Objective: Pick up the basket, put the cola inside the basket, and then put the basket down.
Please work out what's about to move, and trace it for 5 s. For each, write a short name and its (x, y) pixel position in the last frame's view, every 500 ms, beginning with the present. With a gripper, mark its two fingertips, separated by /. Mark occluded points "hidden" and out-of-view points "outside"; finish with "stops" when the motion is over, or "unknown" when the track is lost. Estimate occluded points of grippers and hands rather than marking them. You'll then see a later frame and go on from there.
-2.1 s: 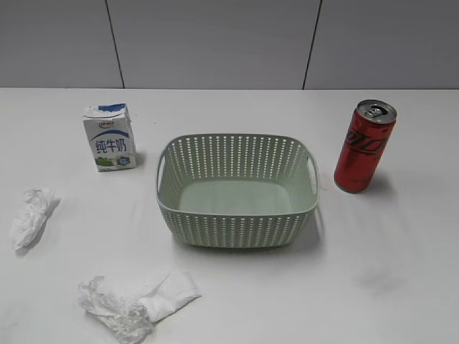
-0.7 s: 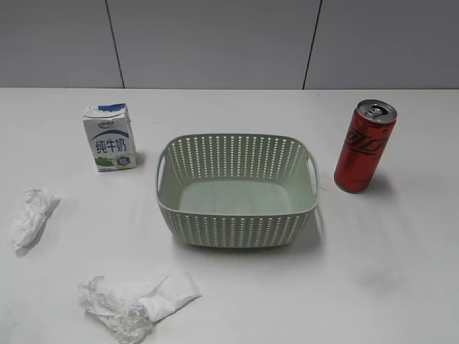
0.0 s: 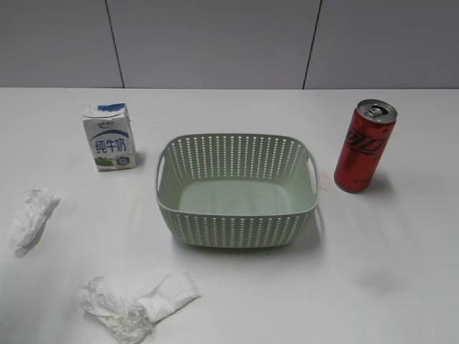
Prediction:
green perforated basket: (237, 190) (237, 190) (237, 190) (237, 190) (237, 190) (237, 190) (235, 182) (231, 166) (206, 192) (182, 217) (181, 210)
robot's left gripper: outside (6, 139)/(56, 128) (130, 153)/(175, 149) (155, 188)/(196, 185) (169, 193)/(195, 190) (181, 192)/(186, 192) (183, 193)/(183, 193) (172, 171)/(172, 171) (146, 158)/(146, 158) (95, 216)/(95, 216) (109, 213)/(109, 213)

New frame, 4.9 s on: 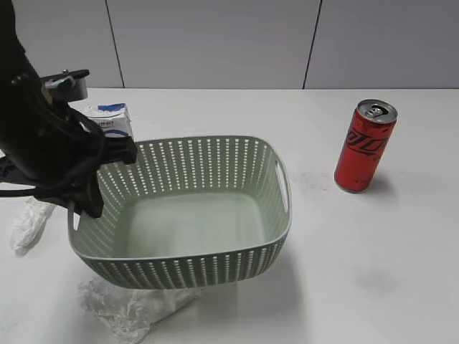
green perforated basket: (181, 212) (180, 203) (191, 211) (192, 214) (194, 215) (195, 216) stops
robot's left gripper: (105, 218)/(105, 218) (109, 206)/(109, 206) (124, 211)/(124, 211) (127, 215)/(127, 215) (127, 215)/(127, 215) (127, 215)/(127, 215) (128, 220)/(128, 220) stops
robot's right gripper: outside outside (448, 12)/outside (351, 68)/(383, 77) (337, 110)/(369, 112) (346, 81)/(378, 82) (418, 2)/(458, 0) outside outside outside outside

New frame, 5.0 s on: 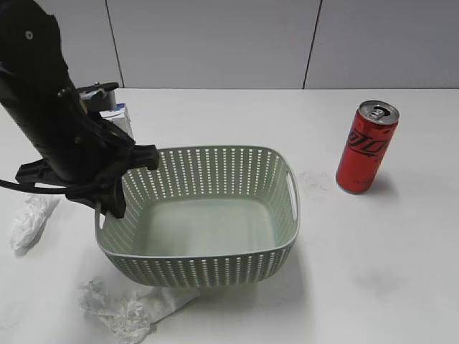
red cola can: (367, 147) (367, 147) (367, 147) (367, 147) (367, 147) (367, 147) (369, 148) (370, 146) (382, 115) (392, 71) (323, 73)
robot's right gripper: outside outside outside (430, 58)/outside (368, 94)/(409, 93) (353, 121)/(391, 118) (355, 143)/(392, 138) (355, 142)/(391, 138) (363, 128)/(396, 124) (385, 57)/(422, 52) (318, 15)/(359, 7)

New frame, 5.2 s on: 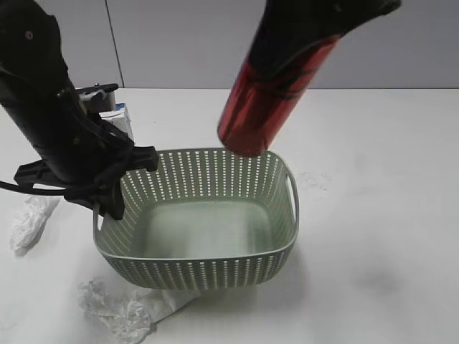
green perforated basket: (196, 218) (196, 218) (196, 217) (196, 217) (194, 219) (192, 223) (191, 224) (192, 222) (196, 215) (201, 206) (236, 176)
red cola can: (278, 89) (237, 183) (233, 190) (229, 196) (227, 201) (224, 205) (224, 206) (225, 204) (228, 198) (231, 190) (254, 172)
robot's left gripper: (130, 220)/(130, 220) (129, 220)/(129, 220) (131, 216)/(131, 216) (131, 216)/(131, 216) (130, 217)/(130, 217) (125, 222)/(125, 222) (124, 222)/(124, 222) (126, 220)/(126, 220) (128, 218)/(128, 218) (135, 210)/(135, 210) (183, 163)/(183, 163)
robot's right gripper: (260, 54)/(300, 41) (215, 172)/(246, 150) (209, 187)/(248, 160) (188, 106)/(233, 87) (336, 37)/(379, 33) (428, 51)/outside outside outside outside stops

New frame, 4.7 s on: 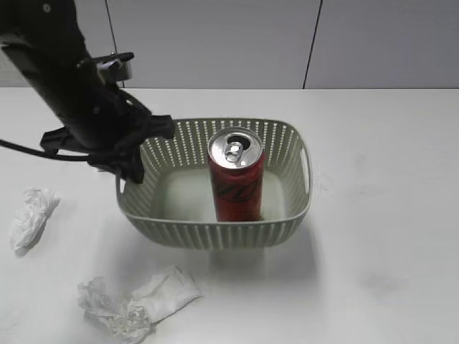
green perforated basket: (214, 183) (253, 170) (275, 163) stops
red cola can: (237, 179) (267, 166) (285, 158) stops
robot's left gripper: (146, 192)/(146, 192) (210, 162)/(210, 162) (211, 166)/(245, 160) (205, 113)/(243, 100) (126, 18)/(163, 2) outside outside outside outside stops

